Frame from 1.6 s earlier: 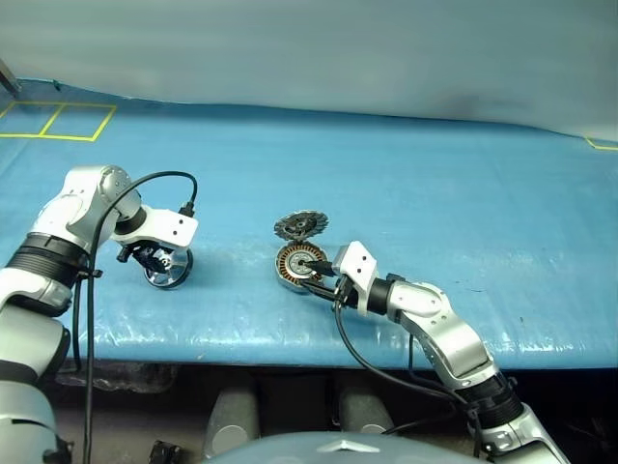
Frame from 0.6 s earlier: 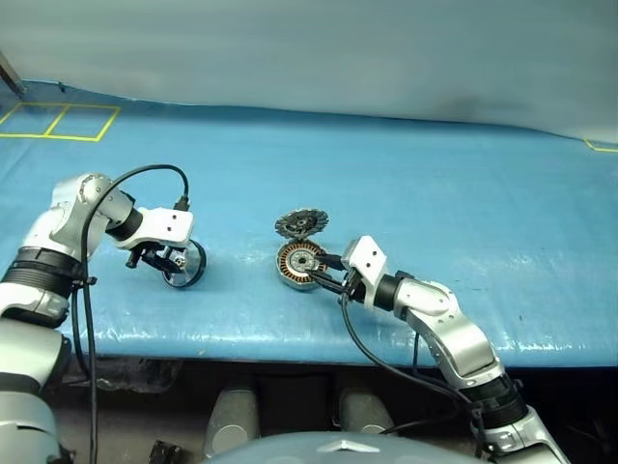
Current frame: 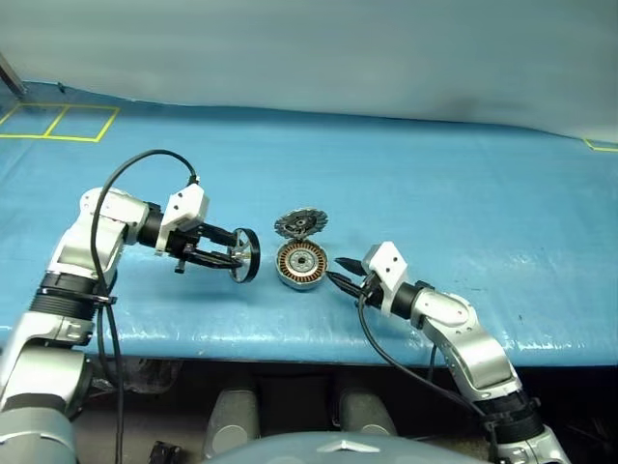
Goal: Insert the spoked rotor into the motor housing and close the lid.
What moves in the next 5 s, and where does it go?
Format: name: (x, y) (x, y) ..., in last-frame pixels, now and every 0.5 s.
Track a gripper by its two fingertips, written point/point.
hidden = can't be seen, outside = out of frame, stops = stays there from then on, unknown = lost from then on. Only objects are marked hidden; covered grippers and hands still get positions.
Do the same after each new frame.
spoked metal rotor: (244, 255) (261, 253) (278, 250) (289, 250) (288, 251) (292, 252) (298, 253) stops
left gripper: (242, 264)/(240, 243) (258, 262)/(257, 240) (274, 259)/(274, 237) (285, 259)/(285, 236) (283, 260)/(283, 238) (282, 259)/(285, 236) (280, 259)/(287, 234) (279, 261)/(286, 234) (276, 271)/(275, 242) (276, 273)/(267, 245) (272, 273)/(261, 246)
right gripper: (325, 272)/(334, 259) (327, 272)/(336, 260) (328, 272)/(337, 261) (327, 271)/(337, 260) (324, 270)/(335, 258) (324, 269)/(335, 258) (325, 268)/(335, 257) (327, 267)/(338, 257) (327, 264)/(337, 252) (297, 258)/(305, 242) (299, 258)/(305, 242)

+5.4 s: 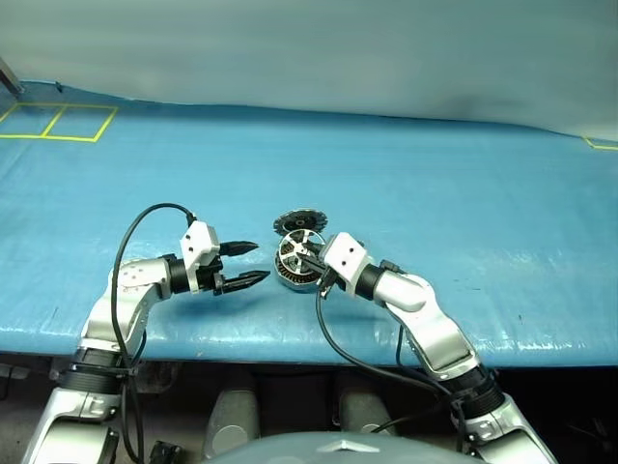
spoked metal rotor: (302, 252) (336, 259) (354, 246) (366, 238) (375, 240) (379, 245) stops
left gripper: (271, 273)/(260, 246) (270, 276)/(259, 250) (270, 277)/(259, 251) (270, 277)/(259, 251) (271, 279)/(259, 252) (271, 281)/(260, 254) (271, 282)/(258, 256) stops
right gripper: (296, 253)/(303, 243) (329, 258)/(335, 249) (350, 244)/(357, 237) (362, 233)/(370, 228) (358, 233)/(373, 223) (343, 237)/(362, 221) (329, 248)/(343, 230) (315, 259)/(324, 239) (313, 257)/(319, 244) (313, 258)/(320, 246) (325, 252)/(332, 244)

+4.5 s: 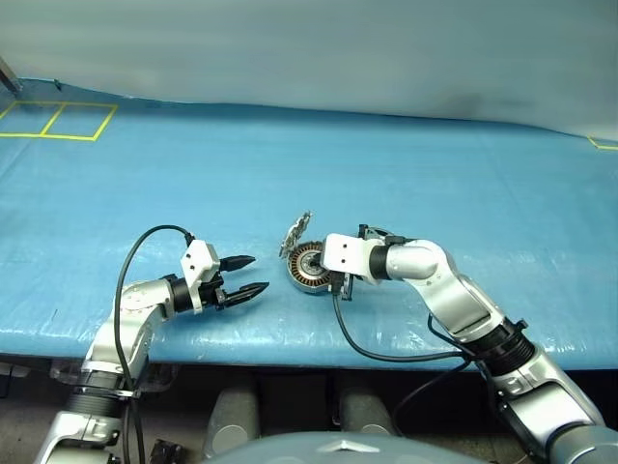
right gripper: (313, 258)/(320, 246) (325, 252)/(332, 244) (338, 246)/(344, 241) (356, 245)/(363, 241) (349, 257)/(355, 252) (330, 268)/(333, 256) (328, 269)/(331, 256) (322, 267)/(321, 248) (322, 274)/(317, 245) (323, 281)/(316, 244) (323, 286)/(317, 246)

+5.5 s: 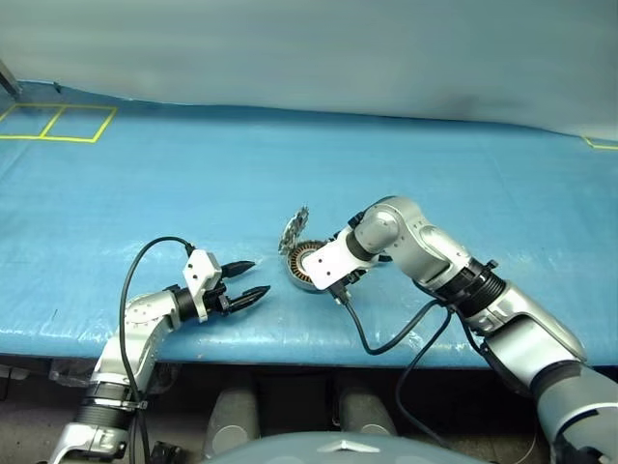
motor housing with hinged lid: (308, 255) (299, 251) (290, 250) (284, 252) (278, 253) stops
left gripper: (271, 286)/(256, 263) (270, 285)/(255, 263) (263, 283)/(246, 262) (261, 283)/(244, 262) (259, 283)/(243, 261) (259, 283)/(241, 261) (261, 284)/(245, 262) (262, 281)/(247, 257) (264, 280)/(248, 256) (265, 286)/(249, 264) (264, 286)/(248, 265)
right gripper: (318, 283)/(315, 249) (305, 282)/(305, 247) (289, 281)/(292, 246) (277, 289)/(284, 245) (265, 296)/(277, 244) (249, 294)/(269, 239) (278, 273)/(298, 232) (339, 253)/(373, 235) (363, 245)/(391, 217) (367, 239)/(380, 212) (371, 241)/(385, 219)

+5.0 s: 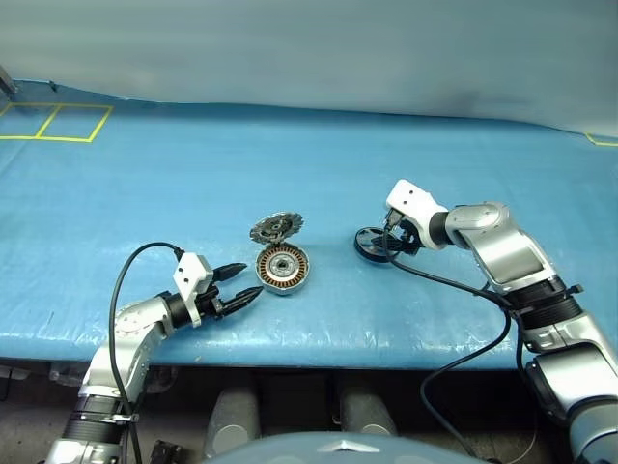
spoked metal rotor: (377, 246) (377, 248) (379, 245) (378, 248) (376, 247) (379, 249) (379, 247) (356, 248) (311, 265) (289, 260) (287, 258)
right gripper: (371, 241)/(385, 219) (371, 247)/(384, 228) (373, 250)/(383, 231) (375, 252)/(387, 235) (372, 253)/(384, 238) (368, 258)/(380, 241) (371, 255)/(380, 239) (353, 256)/(365, 241) (309, 275)/(317, 254) (289, 270)/(298, 249) (289, 269)/(299, 248)

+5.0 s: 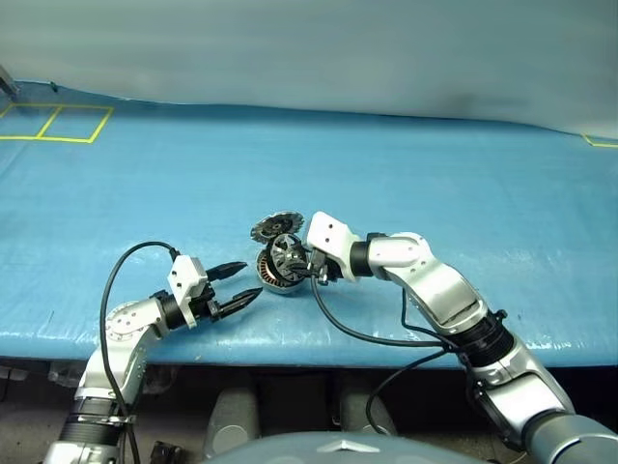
left gripper: (264, 287)/(248, 264) (264, 286)/(250, 261) (266, 285)/(251, 260) (266, 284)/(250, 260) (265, 284)/(249, 259) (265, 282)/(249, 258) (265, 282)/(249, 258) (250, 263)/(232, 243) (238, 203)/(230, 197) (281, 170)/(277, 167) (298, 214)/(295, 210)
right gripper: (289, 269)/(299, 248) (290, 267)/(300, 248) (291, 266)/(300, 247) (291, 266)/(300, 247) (290, 268)/(298, 241) (289, 264)/(298, 235) (316, 248)/(320, 244) (331, 246)/(334, 242) (336, 255)/(339, 252) (335, 265)/(339, 262) (337, 266)/(341, 263)

